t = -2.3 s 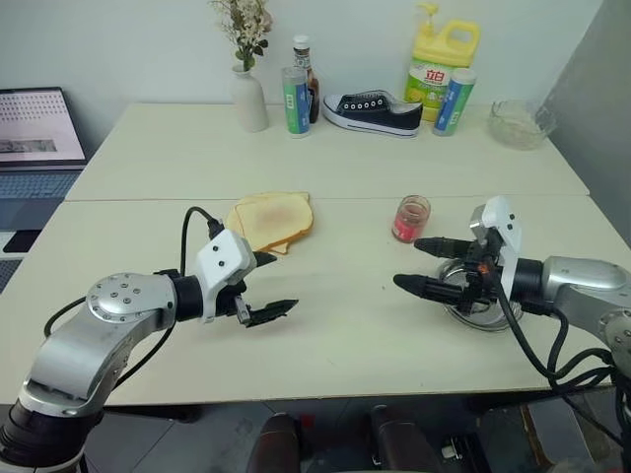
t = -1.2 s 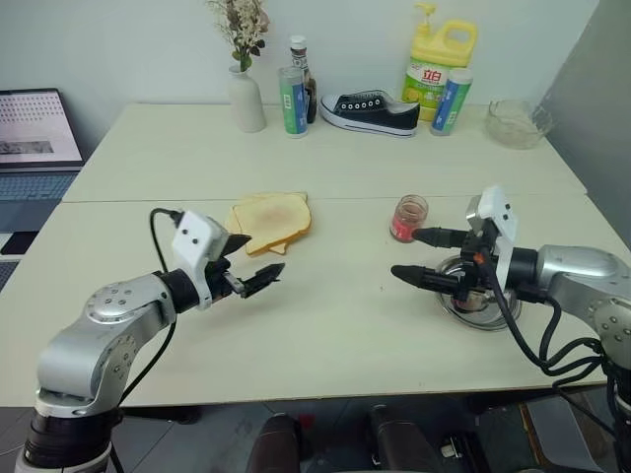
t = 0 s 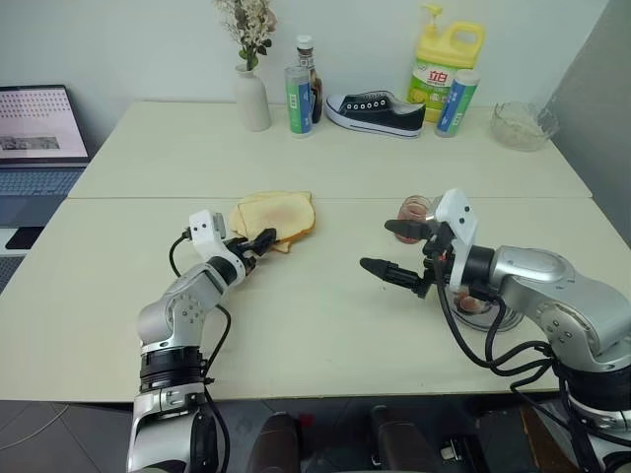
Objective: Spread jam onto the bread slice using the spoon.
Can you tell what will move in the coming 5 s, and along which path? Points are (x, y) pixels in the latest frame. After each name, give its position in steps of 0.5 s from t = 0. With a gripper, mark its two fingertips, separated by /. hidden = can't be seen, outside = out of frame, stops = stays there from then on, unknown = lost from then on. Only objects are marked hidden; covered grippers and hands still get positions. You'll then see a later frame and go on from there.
bread slice: (274, 222) (274, 222) (273, 209) (273, 210) (274, 210) (274, 209) (279, 181) (367, 311) (368, 315) (368, 305) (367, 298)
left gripper: (260, 242)/(275, 231) (259, 247)/(265, 240) (252, 230)/(257, 224) (245, 230)/(265, 226) (254, 235)/(269, 230) (259, 235)/(263, 229) (286, 188)/(290, 183) (329, 299)/(333, 311) (340, 286)/(341, 294) (340, 273)/(341, 283) (339, 246)/(342, 273)
right gripper: (385, 225)/(360, 261) (389, 228)/(364, 264) (390, 227)/(364, 263) (391, 226)/(365, 261) (393, 225)/(367, 260) (395, 225)/(369, 259) (408, 219)/(381, 254) (437, 273)/(418, 318) (429, 298)/(409, 344) (428, 301)/(408, 344) (457, 286)/(432, 319)

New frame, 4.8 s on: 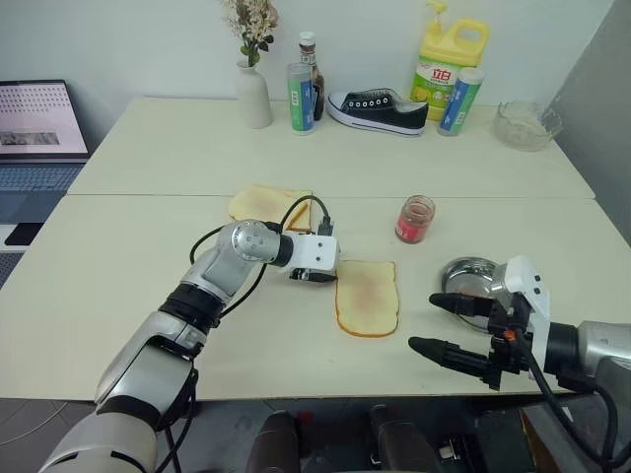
metal spoon: (490, 298) (490, 298) (490, 298) (490, 298) (490, 298) (488, 296) (488, 295) (488, 295) (487, 259) (482, 207) (460, 202)
left gripper: (338, 264)/(339, 278) (339, 220)/(347, 266) (371, 271)/(379, 326) (384, 279)/(390, 334) (373, 279)/(383, 333) (372, 275)/(381, 329) (369, 275)/(379, 329) (367, 276)/(377, 329) (360, 250)/(374, 300) (360, 220)/(380, 266) (354, 215)/(377, 259)
right gripper: (429, 299)/(408, 341) (500, 267)/(467, 287) (574, 279)/(571, 284) (525, 273)/(522, 278) (525, 268)/(523, 273) (518, 267)/(516, 274) (517, 266)/(516, 273) (516, 264)/(516, 272) (516, 222)/(516, 230) (515, 160)/(515, 169) (483, 158)/(481, 166)

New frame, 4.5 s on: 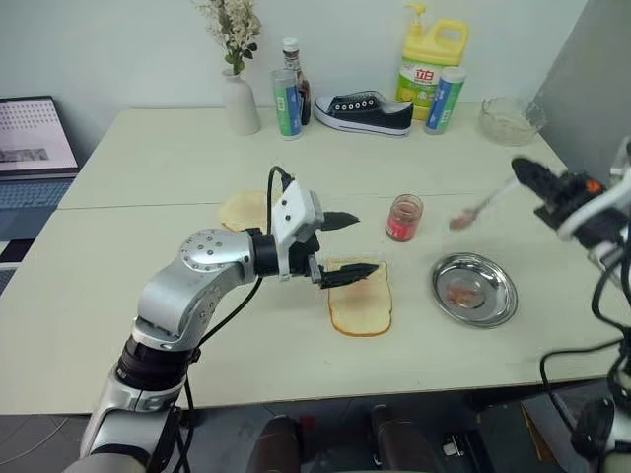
metal spoon: (482, 207) (460, 202) (437, 197) (418, 195) (413, 203) (420, 196) (427, 193) (438, 185) (433, 187) (386, 233) (370, 269)
left gripper: (360, 220)/(380, 266) (354, 215)/(377, 259) (349, 211)/(374, 252) (344, 207)/(372, 246) (343, 207)/(371, 247) (345, 209)/(372, 248) (345, 209)/(371, 248) (345, 207)/(369, 247) (335, 217)/(356, 259) (315, 264)/(324, 311) (307, 284)/(312, 333)
right gripper: (515, 160)/(515, 169) (483, 158)/(481, 166) (451, 155)/(448, 163) (423, 158)/(418, 165) (417, 172)/(412, 178) (438, 162)/(436, 170) (456, 159)/(454, 168) (470, 150)/(468, 160) (467, 153)/(465, 163) (412, 190)/(410, 198) (385, 225)/(384, 231)

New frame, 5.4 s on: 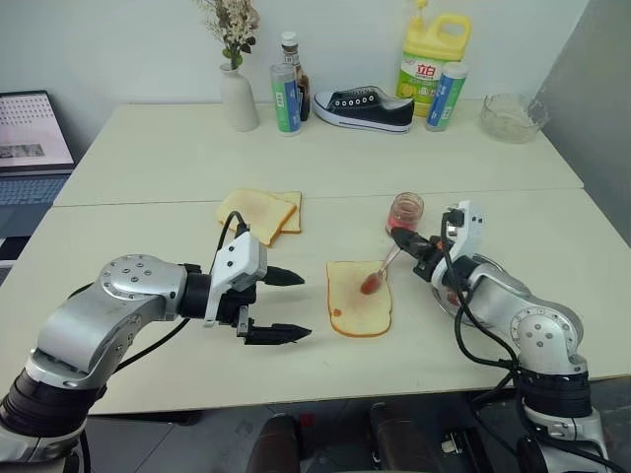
metal spoon: (382, 270) (376, 247) (377, 280) (383, 250) (378, 271) (381, 263) (369, 286) (379, 272) (401, 269) (452, 261) (503, 267)
left gripper: (305, 282)/(313, 331) (305, 280)/(312, 329) (306, 280)/(314, 330) (307, 276)/(314, 326) (304, 277)/(311, 327) (299, 284)/(303, 335) (286, 292)/(290, 344) (297, 279)/(300, 331) (323, 273)/(327, 325) (357, 268)/(361, 320) (396, 268)/(398, 324)
right gripper: (394, 229)/(392, 235) (393, 204)/(391, 210) (396, 241)/(394, 247) (406, 212)/(404, 218) (395, 236)/(394, 241) (403, 222)/(402, 229) (388, 246)/(387, 252) (400, 233)/(399, 240) (425, 229)/(424, 236) (485, 223)/(483, 231) (545, 235)/(543, 242)

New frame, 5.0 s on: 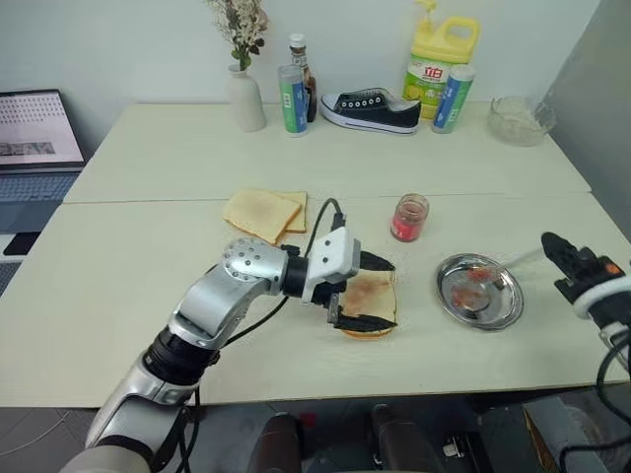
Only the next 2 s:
metal spoon: (503, 267) (510, 285) (501, 283) (507, 285) (497, 286)
left gripper: (396, 268)/(398, 324) (407, 271)/(407, 326) (404, 270)/(404, 325) (399, 267)/(401, 321) (385, 261)/(387, 313)
right gripper: (545, 235)/(543, 242) (553, 259)/(550, 267) (536, 255)/(533, 262) (545, 245)/(541, 253) (562, 240)/(557, 247)

